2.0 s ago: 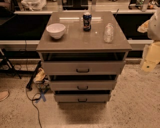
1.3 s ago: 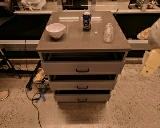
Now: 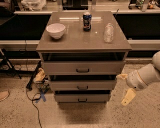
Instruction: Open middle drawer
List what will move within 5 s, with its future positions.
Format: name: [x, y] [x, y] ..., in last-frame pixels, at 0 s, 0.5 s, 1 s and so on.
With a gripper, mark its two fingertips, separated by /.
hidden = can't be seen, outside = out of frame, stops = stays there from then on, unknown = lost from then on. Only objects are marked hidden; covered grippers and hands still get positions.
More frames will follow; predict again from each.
robot gripper: [116, 77]/[122, 104] [111, 82]/[116, 109] [102, 86]/[106, 111] [103, 85]/[106, 111] [104, 82]/[104, 107] [102, 78]/[102, 103] [100, 76]/[101, 99] [98, 78]/[99, 94] [101, 80]/[100, 90] [101, 81]/[100, 88] [101, 82]/[100, 88]

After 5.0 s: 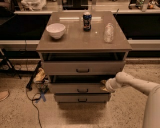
gray drawer with black handle: [83, 81] [83, 82] [83, 82] [83, 82] [83, 82] [83, 82] [83, 83] [83, 84] [83, 85] [83, 86] [83, 88]
robot gripper: [101, 82]/[100, 88] [101, 80]/[101, 92] [102, 79]/[102, 97] [102, 78]/[102, 100] [101, 77]/[101, 100] [101, 80]/[100, 96] [101, 84]/[100, 92] [101, 85]/[100, 93] [101, 87]/[101, 95] [101, 88]/[101, 96] [102, 90]/[102, 98]

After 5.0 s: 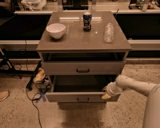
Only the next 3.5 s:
gray drawer with black handle: [83, 88] [83, 89] [83, 90] [83, 91] [83, 92] [82, 93] stops
robot gripper: [102, 90]/[102, 98] [102, 92]/[102, 100] [102, 93]/[102, 101] [102, 95]/[102, 103] [102, 96]/[102, 104] [102, 98]/[102, 106] [102, 99]/[102, 107] [102, 99]/[102, 107]

